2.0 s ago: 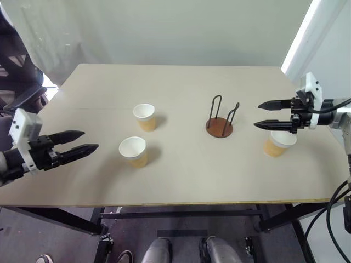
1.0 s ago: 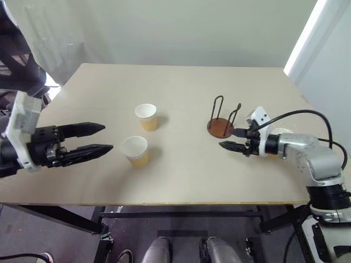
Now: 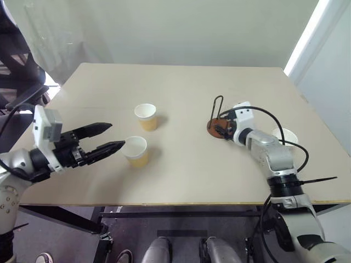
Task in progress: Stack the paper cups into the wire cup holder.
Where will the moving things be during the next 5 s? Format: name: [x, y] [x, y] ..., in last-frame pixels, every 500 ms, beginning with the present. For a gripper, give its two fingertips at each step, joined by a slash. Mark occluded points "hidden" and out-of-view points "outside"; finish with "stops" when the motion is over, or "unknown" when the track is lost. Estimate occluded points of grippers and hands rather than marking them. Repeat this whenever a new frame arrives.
wire cup holder with wooden base: [222, 120] [211, 131] [196, 167] [191, 168] [189, 165] stops
left gripper: [112, 125]/[126, 142] [111, 123]/[124, 141] [109, 121]/[122, 139] [109, 121]/[122, 139] [109, 119]/[123, 138] [109, 118]/[123, 137] [107, 118]/[121, 136] [109, 124]/[121, 143] [119, 138]/[127, 158] [129, 152]/[133, 174] [127, 139]/[134, 162]
right gripper: [222, 118]/[214, 127] [212, 133]/[208, 137] [200, 168]/[199, 171] [196, 171]/[195, 174] [194, 170]/[194, 173] [194, 166]/[194, 172] [198, 160]/[199, 175] [215, 153]/[216, 176] [243, 144]/[244, 167] [272, 136]/[271, 158] [274, 144]/[270, 156]

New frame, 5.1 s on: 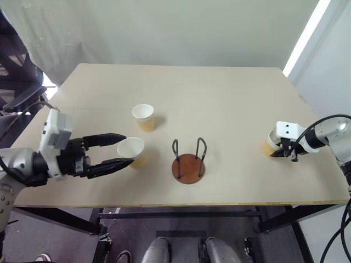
yellow and white paper cup: [277, 143] [245, 97] [212, 112] [200, 126] [188, 140] [190, 141] [188, 149] [186, 159] [185, 160] [185, 160] [188, 159]
yellow and white paper cup: [132, 153] [129, 154] [129, 154] [129, 154] [129, 154] [129, 154] [129, 154] [128, 154] [126, 156] [124, 157] [136, 148]
left gripper: [127, 137]/[134, 160] [124, 144]/[134, 165] [126, 148]/[136, 169] [128, 153]/[138, 174] [129, 158]/[140, 178] [128, 157]/[139, 177] [126, 158]/[138, 177] [123, 155]/[134, 174] [121, 151]/[127, 169] [126, 153]/[133, 171] [138, 144]/[141, 154]
right gripper: [274, 146]/[270, 156] [250, 101]/[242, 113] [220, 115]/[212, 128] [206, 129]/[200, 142] [193, 144]/[189, 155] [194, 145]/[190, 156] [189, 147]/[190, 161] [191, 134]/[197, 154] [213, 102]/[213, 124] [215, 104]/[215, 125] [235, 111]/[234, 133]

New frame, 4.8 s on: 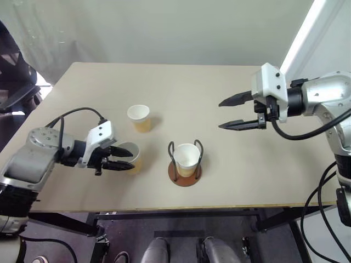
wire cup holder with wooden base: [185, 165] [190, 165] [193, 165] [199, 167] [202, 167] [203, 167] [203, 167] [202, 167] [205, 167] stops
yellow and white paper cup: [186, 159] [191, 158] [195, 159] [201, 160] [205, 160] [206, 160] [206, 160] [204, 161] [207, 162] stops
yellow and white paper cup: [128, 158] [147, 132] [185, 120] [205, 129] [207, 132] [207, 138] [208, 151] [206, 156] [208, 157] [211, 157] [211, 157]
yellow and white paper cup: [140, 118] [146, 117] [149, 118] [154, 117] [156, 117] [158, 117] [158, 117] [156, 118] [159, 117] [160, 117] [163, 113]
left gripper: [133, 155]/[135, 167] [146, 129]/[150, 136] [182, 118]/[184, 126] [201, 128]/[202, 136] [204, 131]/[204, 139] [206, 132]/[204, 142] [213, 134]/[203, 149] [188, 114]/[183, 130] [164, 106]/[168, 119] [161, 114]/[167, 126] [165, 115]/[170, 121]
right gripper: [218, 105]/[218, 126] [260, 120]/[258, 142] [272, 127]/[266, 148] [271, 132]/[262, 155] [274, 141]/[264, 164] [275, 145]/[265, 167] [275, 144]/[264, 167] [274, 143]/[263, 165] [270, 140]/[261, 162] [267, 140]/[259, 162] [270, 140]/[261, 162]

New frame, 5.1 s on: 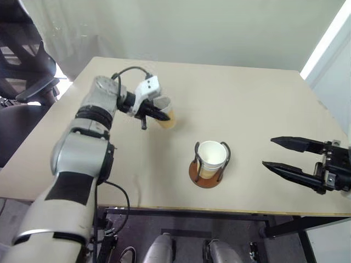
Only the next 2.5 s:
yellow and white paper cup: [164, 112] [214, 88] [214, 124] [216, 136] [215, 142] [214, 156]
left gripper: [166, 115]/[171, 119] [210, 90]/[217, 101] [209, 123]/[213, 137] [211, 133]/[214, 148] [212, 138]/[213, 155] [228, 135]/[216, 151]
right gripper: [270, 140]/[262, 162] [277, 141]/[268, 163] [275, 146]/[264, 169] [276, 148]/[264, 169] [275, 146]/[264, 169] [276, 144]/[264, 166]

